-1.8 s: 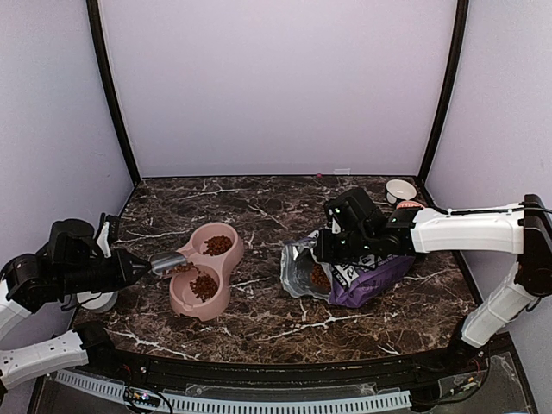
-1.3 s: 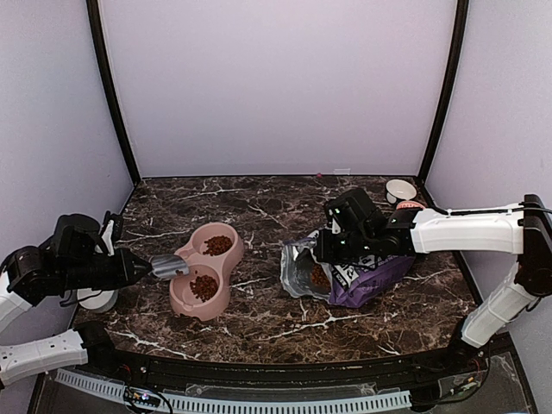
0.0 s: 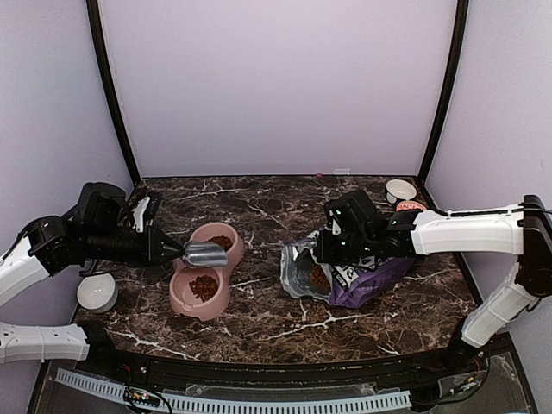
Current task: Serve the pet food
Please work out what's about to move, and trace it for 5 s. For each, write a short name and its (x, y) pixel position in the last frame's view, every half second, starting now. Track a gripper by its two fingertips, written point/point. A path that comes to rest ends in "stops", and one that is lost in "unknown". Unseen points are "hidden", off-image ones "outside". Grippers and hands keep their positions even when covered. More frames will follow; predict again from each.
metal scoop: (198, 254) (234, 262) (265, 271) (284, 276) (296, 275) (308, 273) (312, 274) (314, 275) (316, 277) (313, 276) (309, 275)
robot's left gripper: (182, 252)/(183, 252) (217, 257)/(218, 257) (249, 267)/(250, 266) (267, 273)/(269, 272) (283, 267)/(285, 266) (295, 270)/(297, 269) (305, 270)/(307, 269) (308, 271)/(309, 271) (308, 272)/(309, 271) (305, 273)/(306, 272) (300, 273)/(301, 272)

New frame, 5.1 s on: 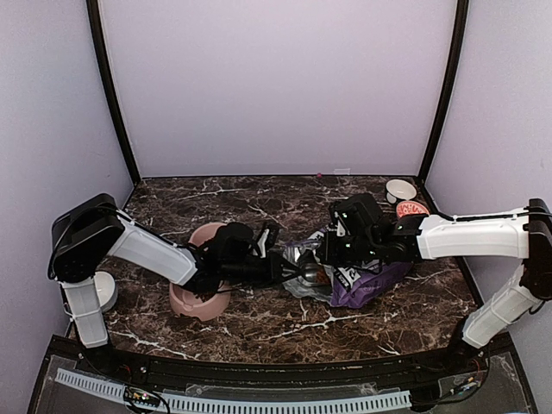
metal scoop: (308, 274) (305, 273) (303, 273) (301, 273) (298, 272) (294, 270) (290, 266) (287, 258) (285, 254) (280, 247) (280, 233)
robot's left gripper: (298, 272)/(300, 271) (294, 272)/(295, 271) (290, 273)/(292, 272) (288, 270)/(289, 270) (284, 270)/(285, 270) (280, 269)/(282, 269) (274, 265)/(275, 264) (271, 257)/(272, 256) (271, 250)/(271, 249) (259, 250)/(260, 249) (257, 237)/(257, 236)

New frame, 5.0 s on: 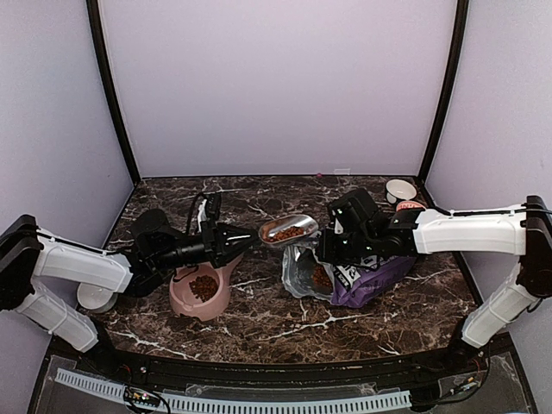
metal scoop: (280, 232) (282, 231) (267, 225) (227, 233) (208, 242) (195, 250) (184, 256) (173, 263) (164, 267) (164, 270) (165, 272)
robot's left gripper: (258, 236)/(258, 235) (260, 235)/(260, 234) (243, 230)/(243, 229) (207, 236)/(208, 235) (189, 246)/(189, 245) (178, 254)/(179, 253) (168, 258)/(169, 257) (155, 264)/(156, 263) (148, 269)/(149, 268) (150, 273)/(151, 272) (152, 274)/(153, 274)

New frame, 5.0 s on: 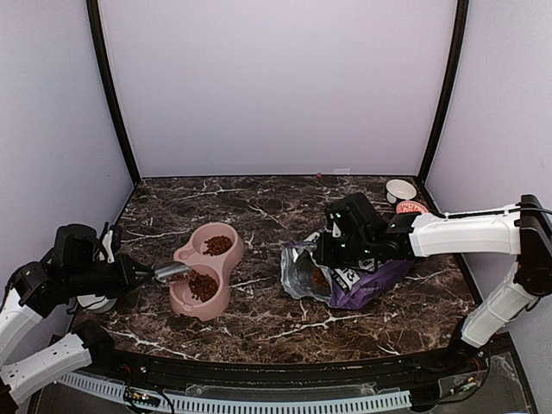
metal scoop: (165, 273) (164, 273) (165, 273) (164, 268) (168, 258) (200, 233) (238, 223) (277, 213) (285, 223) (288, 230) (292, 231)
robot's left gripper: (152, 275)/(153, 274) (152, 276)/(153, 275) (151, 275)/(152, 274) (148, 272)/(150, 271) (150, 260)/(152, 259) (182, 234)/(183, 233) (225, 214)/(226, 212) (265, 210)/(266, 209) (274, 223)/(276, 222) (277, 230)/(278, 229) (276, 241)/(285, 236)

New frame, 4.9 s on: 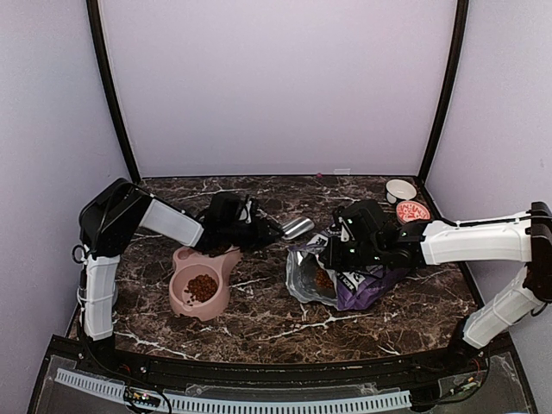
metal scoop: (292, 230) (294, 237) (294, 243) (293, 245) (291, 251) (279, 255) (270, 258) (278, 259) stops
purple and white pet food bag: (348, 271) (348, 271) (349, 271) (349, 271) (349, 271) (349, 271) (351, 270) (355, 266) (359, 264) (360, 262) (356, 265)
robot's left gripper: (276, 240)/(284, 234) (273, 248)/(288, 243) (273, 258)/(292, 255) (270, 264)/(297, 266) (268, 271)/(297, 275) (261, 277)/(290, 272) (252, 291)/(280, 289) (250, 262)/(280, 267) (246, 248)/(274, 257) (253, 241)/(277, 254) (261, 231)/(281, 247)
robot's right gripper: (321, 256)/(321, 256) (323, 256)/(323, 256) (325, 258)/(325, 258) (325, 258)/(325, 258) (326, 258)/(326, 258) (326, 258)/(326, 258) (325, 258)/(325, 258) (329, 255)/(329, 255) (334, 250)/(334, 250) (339, 246)/(339, 246) (332, 242)/(332, 242)

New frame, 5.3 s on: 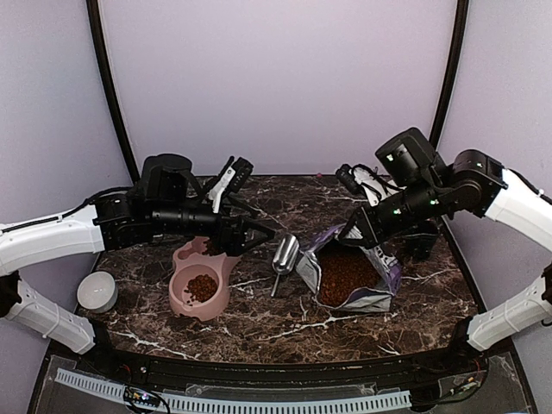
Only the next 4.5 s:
purple and white pet food bag: (350, 269) (356, 286) (356, 291) (351, 286) (351, 283) (352, 280) (353, 278) (335, 273) (319, 271) (319, 271)
robot's left gripper: (259, 214)/(275, 235) (271, 205)/(279, 227) (285, 209)/(290, 235) (305, 234)/(304, 266) (320, 243)/(321, 263) (323, 246)/(323, 246) (310, 233)/(310, 233) (280, 227)/(280, 227) (262, 226)/(262, 226) (263, 228)/(263, 229)
robot's right gripper: (339, 238)/(339, 238) (357, 233)/(357, 233) (349, 227)/(349, 227) (338, 224)/(338, 224) (338, 221)/(338, 221) (339, 220)/(339, 220) (347, 205)/(374, 193) (363, 192)/(382, 175) (347, 221)/(361, 198) (343, 227)/(353, 197)

